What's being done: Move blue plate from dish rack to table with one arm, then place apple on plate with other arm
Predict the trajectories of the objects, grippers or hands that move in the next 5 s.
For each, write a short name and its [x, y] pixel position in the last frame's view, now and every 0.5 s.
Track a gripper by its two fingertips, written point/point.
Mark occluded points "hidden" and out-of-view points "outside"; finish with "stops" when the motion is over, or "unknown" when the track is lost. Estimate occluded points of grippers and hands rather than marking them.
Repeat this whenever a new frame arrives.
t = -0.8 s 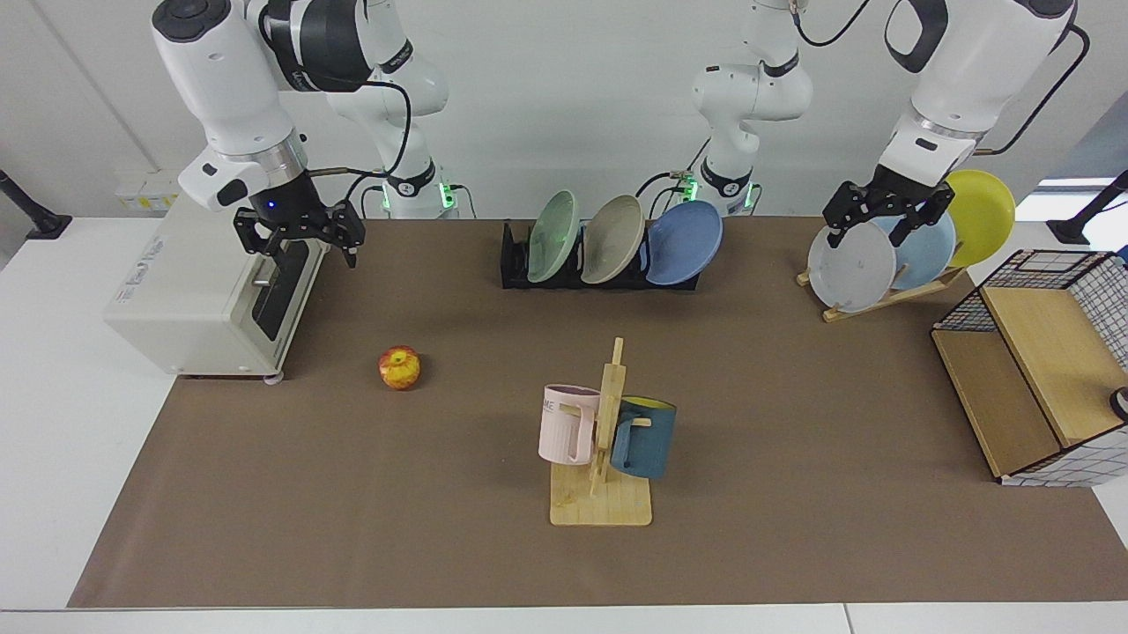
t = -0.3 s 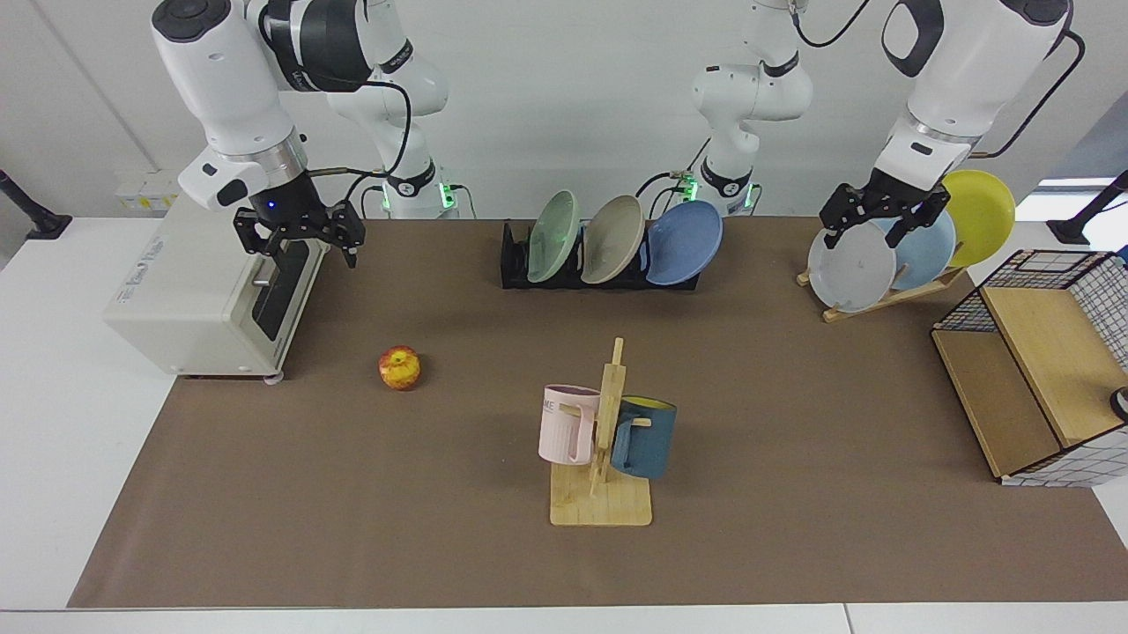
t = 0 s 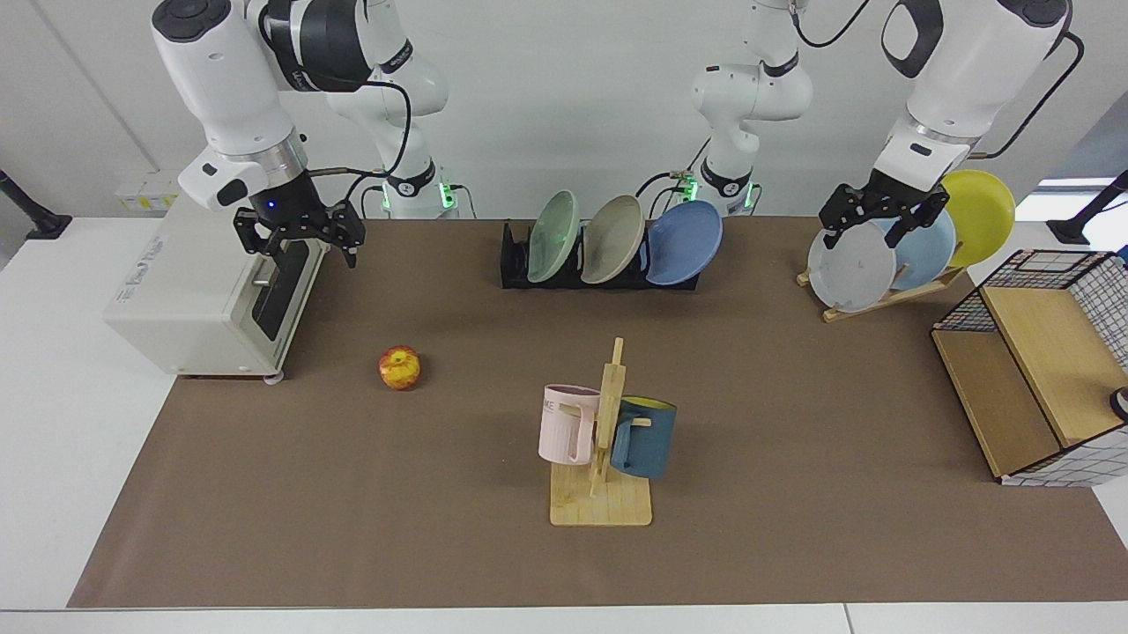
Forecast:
red-yellow apple: [400, 366] [400, 366] [400, 366] [400, 366] [399, 367] [396, 364] [398, 363] [392, 360] [383, 355] [369, 334] [359, 307]
blue plate: [682, 243] [682, 243] [682, 243] [682, 243] [682, 243] [682, 243] [682, 243] [682, 245] [682, 247] [689, 248] [706, 257]
robot's left gripper: [830, 245]/[886, 244] [805, 245]/[862, 237] [723, 217]/[773, 200] [701, 231]/[745, 211] [697, 244]/[739, 224] [706, 247]/[739, 235] [709, 247]/[735, 238] [715, 248]/[735, 241] [719, 247]/[726, 244] [725, 233]/[728, 231] [742, 215]/[745, 213]
robot's right gripper: [290, 270]/[351, 265] [289, 270]/[351, 265] [330, 310]/[387, 304] [356, 353]/[406, 350] [367, 365]/[415, 364] [365, 372]/[415, 371] [378, 369]/[426, 368] [383, 370]/[421, 369] [367, 362]/[408, 360] [354, 344]/[398, 342] [343, 311]/[389, 308]

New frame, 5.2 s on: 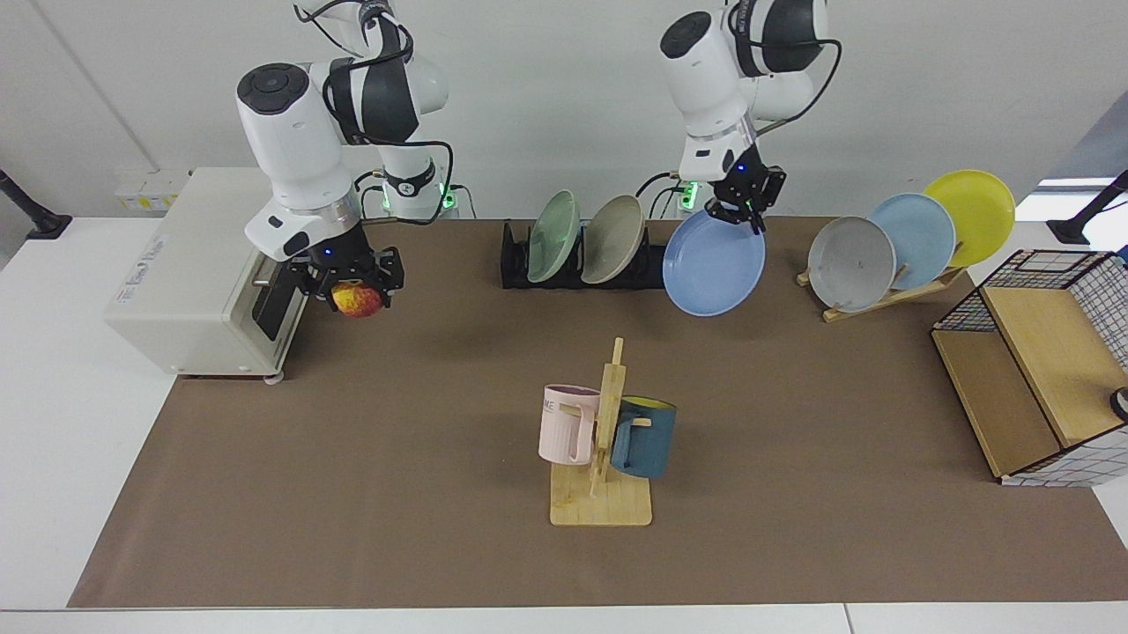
red-yellow apple: [356, 298] [356, 292] [358, 292] [366, 294] [392, 296] [401, 296] [468, 286] [553, 290] [584, 324] stops
blue plate: [714, 262] [690, 326] [611, 352] [591, 342] stops
robot's left gripper: [758, 234]/[761, 233] [737, 302]/[740, 301] [655, 332]/[657, 331] [633, 325]/[635, 324] [630, 326]/[638, 323] [636, 334]/[674, 320] [690, 320]/[734, 305] [762, 264]/[814, 256] [824, 239]/[878, 234] stops
robot's right gripper: [339, 308]/[386, 304] [338, 302]/[386, 299] [341, 302]/[388, 298] [349, 303]/[394, 300] [374, 307]/[419, 301] [383, 307]/[428, 301] [449, 297]/[492, 292] [536, 300]/[576, 299] [569, 332]/[606, 331] [566, 328]/[613, 327] [457, 323]/[513, 317]

